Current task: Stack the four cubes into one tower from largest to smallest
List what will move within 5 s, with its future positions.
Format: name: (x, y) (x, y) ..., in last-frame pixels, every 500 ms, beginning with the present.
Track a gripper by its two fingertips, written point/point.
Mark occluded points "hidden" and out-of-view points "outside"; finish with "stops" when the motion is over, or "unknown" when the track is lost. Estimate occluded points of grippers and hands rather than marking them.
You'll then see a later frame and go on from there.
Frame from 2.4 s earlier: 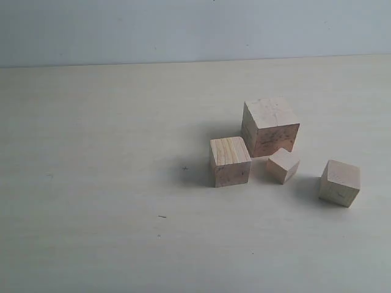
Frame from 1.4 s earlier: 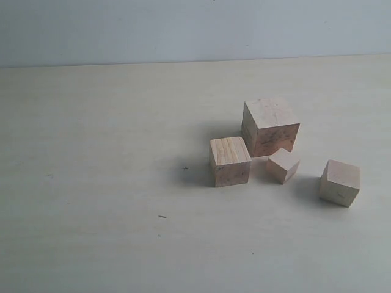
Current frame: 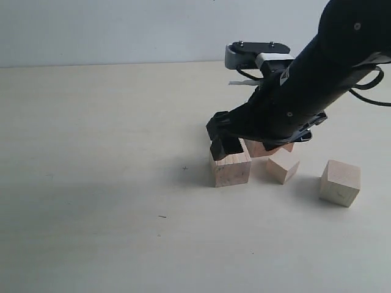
largest wooden cube: (270, 127) (270, 127) (270, 127) (270, 127) (265, 127) (245, 131) (240, 140) (252, 138) (284, 150) (259, 205) (215, 177)
striped second-largest wooden cube: (230, 161) (230, 161) (230, 161) (230, 161) (230, 161) (221, 167) (215, 179) (214, 184) (214, 184) (214, 184) (195, 153)
smallest wooden cube: (283, 165) (283, 165) (283, 165) (283, 165) (283, 165) (283, 165) (283, 165) (291, 171) (297, 174) hidden (297, 174)
robot's right gripper: (215, 155)/(262, 147) (233, 113)/(284, 104) (247, 99)/(299, 91) (244, 125)/(292, 115) (243, 127)/(281, 122) (224, 132)/(262, 126) (208, 145)/(246, 134) (234, 151)/(274, 137) (259, 149)/(306, 136) (252, 221)/(300, 198) (182, 174)/(223, 155)

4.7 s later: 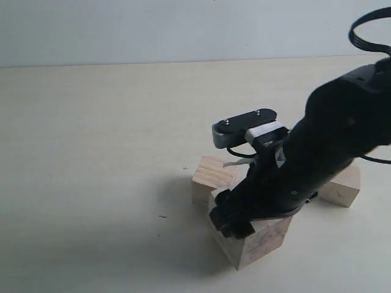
largest wooden cube: (249, 227) (209, 166) (228, 192) (229, 189) (222, 183) stops
striped second-largest wooden cube: (214, 184) (188, 143) (188, 143) (188, 143) (188, 143) (188, 143) (188, 143) (188, 143) (188, 143) (187, 140) (205, 122)
robot's right gripper: (225, 232)/(270, 208) (185, 171)/(226, 151) (203, 191)/(249, 180) (205, 189)/(250, 177) (195, 182)/(244, 169) (195, 169)/(250, 154) (171, 90)/(228, 71) (159, 123)/(206, 100) (162, 140)/(206, 120) (167, 152)/(200, 137) (170, 113)/(202, 99)

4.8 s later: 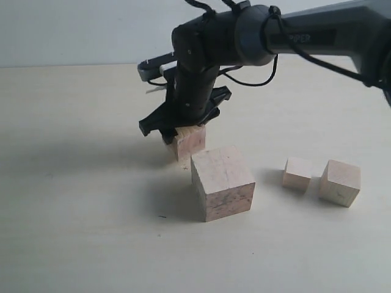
striped second-largest wooden cube: (185, 137) (235, 100) (235, 136) (229, 153) (226, 157) stops
robot's right gripper: (168, 142)/(196, 129) (208, 102)/(247, 87) (209, 144)/(249, 132) (206, 153)/(243, 140) (203, 156)/(240, 143) (202, 161)/(239, 148) (200, 158)/(238, 147) (202, 158)/(240, 147) (202, 158)/(240, 147) (202, 158)/(240, 147) (194, 161)/(243, 147)

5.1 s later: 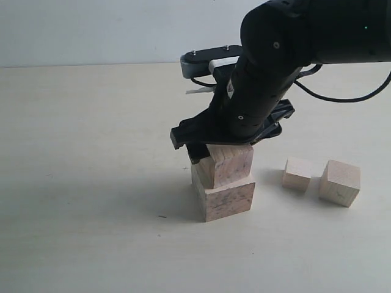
robot's right gripper: (193, 158)/(242, 144) (195, 156)/(245, 141) (192, 157)/(243, 143) (191, 157)/(242, 144) (238, 142)/(294, 122) (248, 167)/(303, 148) (241, 177)/(293, 156) (238, 187)/(288, 165) (233, 184)/(282, 162) (228, 177)/(277, 156) (233, 179)/(282, 156)

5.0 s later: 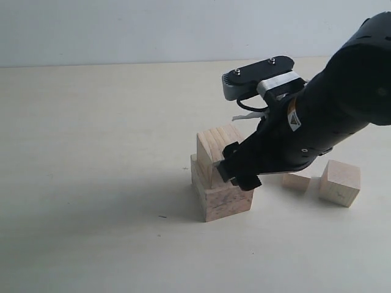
plain medium wooden cube: (340, 183) (340, 183) (340, 183) (340, 183) (340, 183) (340, 183) (340, 183) (341, 182) (324, 148) (293, 93) (230, 98)
robot's right gripper: (233, 179)/(282, 156) (229, 172)/(279, 151) (230, 164)/(281, 143) (301, 160)/(361, 143) (327, 160)/(386, 160) (318, 161)/(371, 168) (320, 172)/(372, 178) (324, 177)/(361, 182) (339, 143)/(376, 143) (310, 80)/(349, 77) (211, 99)/(248, 84)

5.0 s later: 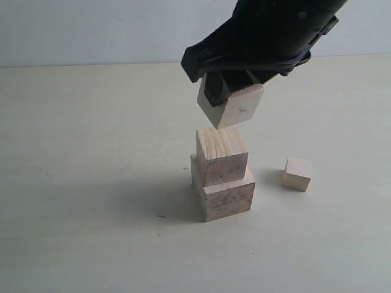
plain medium wooden cube: (230, 98) (223, 121) (222, 121) (223, 122) (223, 125) stops
robot's right gripper: (211, 99)/(248, 84) (205, 125)/(239, 109) (203, 125)/(238, 110) (206, 127)/(241, 113) (204, 129)/(239, 116) (204, 130)/(238, 116) (203, 130)/(239, 116) (199, 107)/(249, 88) (312, 64)/(372, 60) (282, 143)/(330, 145) (276, 157)/(323, 159)

